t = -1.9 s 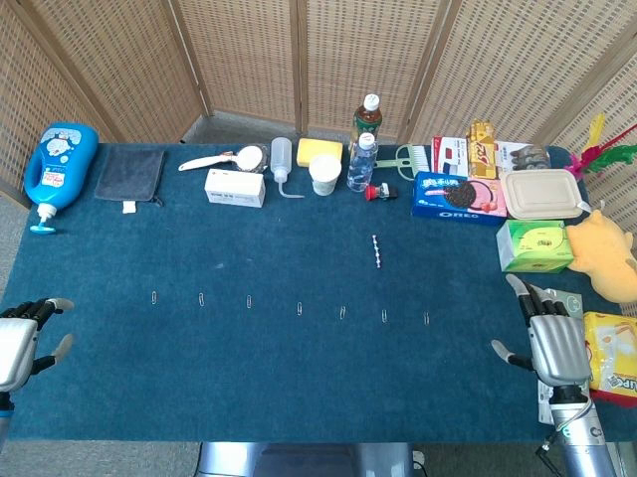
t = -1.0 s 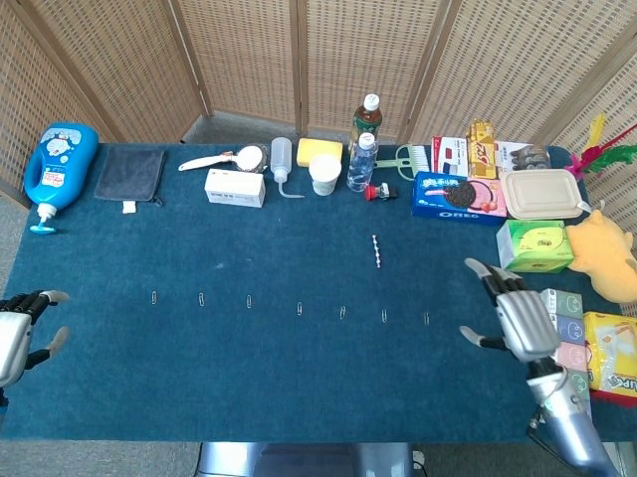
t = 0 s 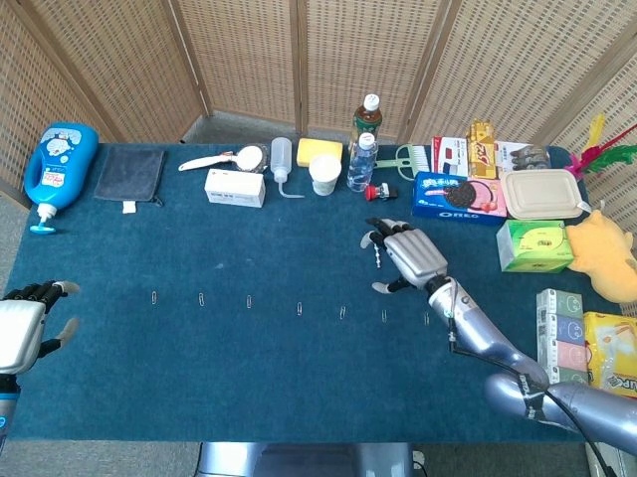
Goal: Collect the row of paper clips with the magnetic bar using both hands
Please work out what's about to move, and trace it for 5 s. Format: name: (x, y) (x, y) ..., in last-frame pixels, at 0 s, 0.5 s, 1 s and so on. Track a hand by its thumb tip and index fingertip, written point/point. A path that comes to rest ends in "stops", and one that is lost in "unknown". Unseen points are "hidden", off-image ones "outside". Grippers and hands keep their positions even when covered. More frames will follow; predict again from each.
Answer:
beaded metal magnetic bar: (376, 251) (376, 251) (376, 251) hidden hidden (376, 251) (376, 251) (380, 247) (388, 244) stops
right robot hand: (373, 285)/(362, 245) (365, 278)/(366, 245) (359, 275)/(367, 246) (356, 272)/(361, 237) (356, 262)/(354, 215) (363, 260)/(356, 205) (372, 263)/(364, 209) (381, 259)/(375, 205) (394, 249)/(390, 196) (395, 244)/(391, 189) (389, 239)/(391, 180)

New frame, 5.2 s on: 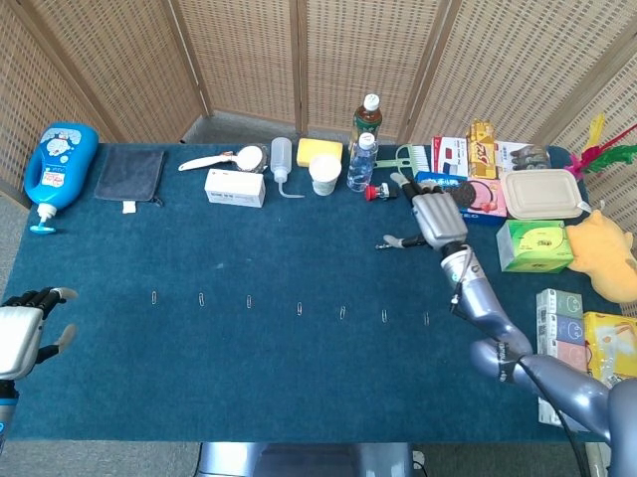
right robot hand: (384, 237)/(391, 176) (404, 226)/(412, 181) (406, 229)/(420, 199) (404, 227)/(410, 213) (404, 232)/(408, 221) (403, 236)/(405, 225) (402, 240)/(403, 229) (403, 240)/(402, 231) (405, 243)/(403, 235) stops

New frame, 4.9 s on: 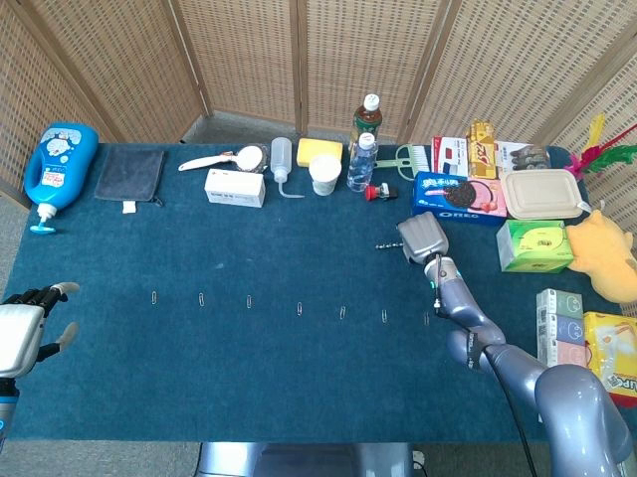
beaded metal magnetic bar: (392, 245) (392, 245) (392, 245) (392, 245) (392, 245) (391, 246) (388, 247) (387, 242) (397, 250) (414, 270) (426, 288)
left robot hand: (76, 323)/(79, 288) (74, 324)/(78, 286) (73, 324)/(77, 284) (72, 324)/(76, 284) (71, 324)/(74, 284) (69, 324)/(72, 284) (70, 324)/(73, 283) (75, 323)/(78, 282) (78, 312)/(81, 269) (81, 299)/(83, 255) (83, 297)/(85, 252)
right robot hand: (404, 245)/(403, 238) (404, 245)/(402, 238) (403, 245)/(402, 238) (403, 245)/(401, 238) (401, 245)/(399, 238) (400, 246)/(398, 239) (399, 245)/(397, 239) (401, 243)/(399, 236) (413, 252)/(409, 243) (429, 270)/(425, 261) (436, 288)/(432, 279)

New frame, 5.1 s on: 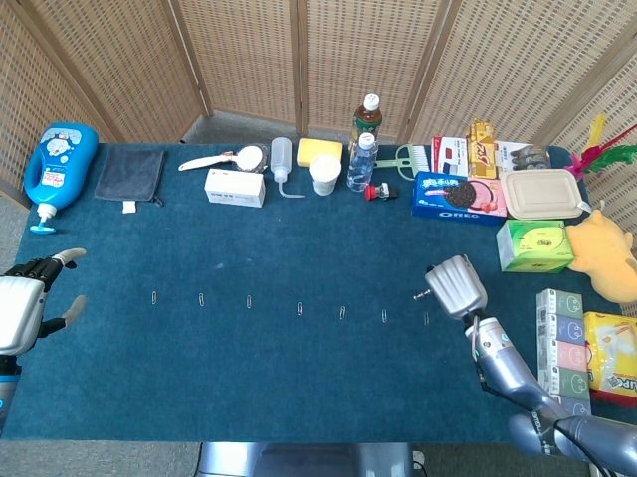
beaded metal magnetic bar: (429, 291) (436, 305) (439, 306) (413, 302) (396, 306) (396, 307) (383, 304) (358, 301) (355, 302) (356, 303) (337, 298)
silver paper clip: (426, 318) (426, 318) (424, 317) (396, 314) (380, 318) (381, 319) (367, 316) (342, 313) (340, 314) (341, 314) (321, 311)
silver paper clip: (384, 316) (384, 316) (384, 316) (384, 316) (384, 316) (383, 315) (369, 312) (343, 308) (341, 309) (340, 310) (320, 307)
silver paper clip: (342, 312) (342, 312) (342, 312) (342, 312) (342, 312) (342, 312) (342, 312) (342, 312) (343, 312) (340, 312) (320, 309)
left robot hand: (84, 296)/(86, 251) (87, 297)/(89, 252) (89, 298)/(92, 253) (84, 301)/(87, 257) (77, 304)/(78, 260) (76, 304)/(76, 260) stops
right robot hand: (437, 291)/(433, 282) (444, 304)/(438, 296) (447, 305)/(441, 297) (423, 301)/(418, 292) (405, 304)/(399, 296) (405, 305)/(399, 297) (393, 302)/(387, 294) (368, 299)/(362, 291) (363, 301)/(357, 293) (363, 301)/(357, 294) (345, 297)/(339, 289)

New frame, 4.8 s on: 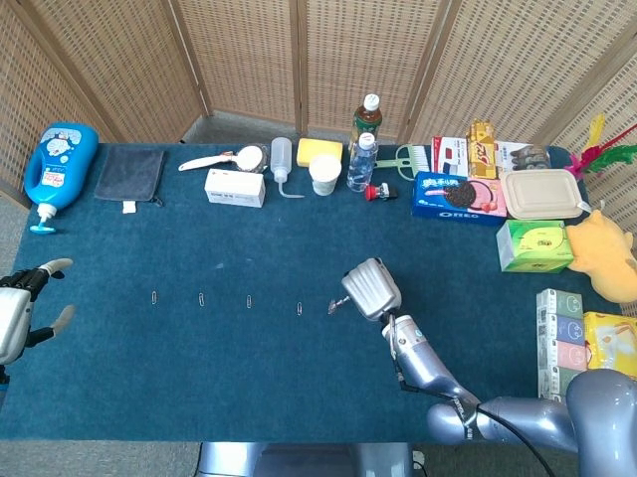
beaded metal magnetic bar: (348, 298) (321, 299) (311, 300) stops
silver paper clip: (332, 310) (305, 312) (295, 313) stops
silver paper clip: (331, 306) (304, 308) (294, 309) stops
silver paper clip: (331, 308) (303, 310) (294, 311) stops
left robot hand: (72, 306)/(73, 261) (72, 308)/(73, 263) (68, 309)/(68, 265) (66, 309)/(66, 266) (67, 310)/(67, 265) (78, 312)/(80, 268) (93, 322)/(98, 279) (98, 326)/(104, 282) (110, 326)/(119, 285) (175, 307)/(195, 269) (265, 309)/(277, 275)
right robot hand: (356, 297)/(350, 289) (329, 298)/(323, 290) (317, 300)/(311, 292) (315, 301)/(308, 293) (313, 300)/(301, 284) (329, 285)/(315, 264) (377, 281)/(360, 249) (428, 278)/(419, 246) (475, 297)/(471, 269) (502, 306)/(501, 280) (518, 310)/(518, 285)

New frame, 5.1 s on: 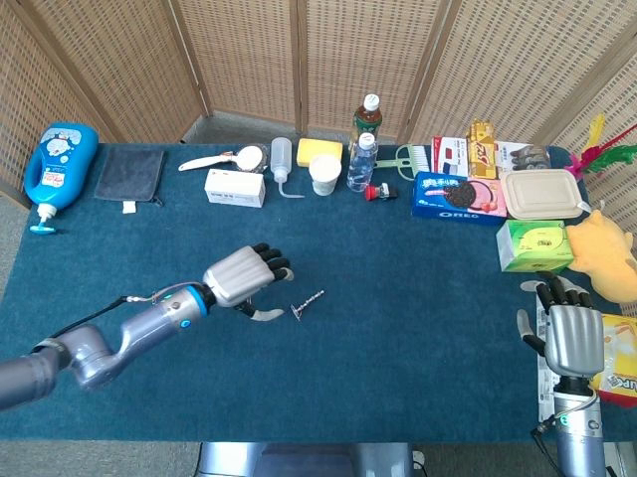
beaded metal magnetic bar: (311, 300) (311, 300) (311, 300) hidden (297, 301) (289, 299) stops
left robot hand: (284, 311)/(293, 277) (316, 316)/(315, 290) (326, 323)/(321, 298) (329, 324)/(323, 300) (317, 319)/(309, 295) (299, 317)/(292, 290) (291, 313)/(288, 283) (255, 289)/(295, 250) (251, 282)/(275, 259) (257, 287)/(279, 271) (271, 292)/(293, 279)
right robot hand: (521, 311)/(521, 286) (524, 312)/(524, 288) (527, 315)/(527, 292) (531, 317)/(531, 293) (529, 319)/(529, 295) (524, 319)/(524, 295) (520, 318)/(519, 294) (521, 319)/(520, 295) (520, 317)/(520, 293) stops

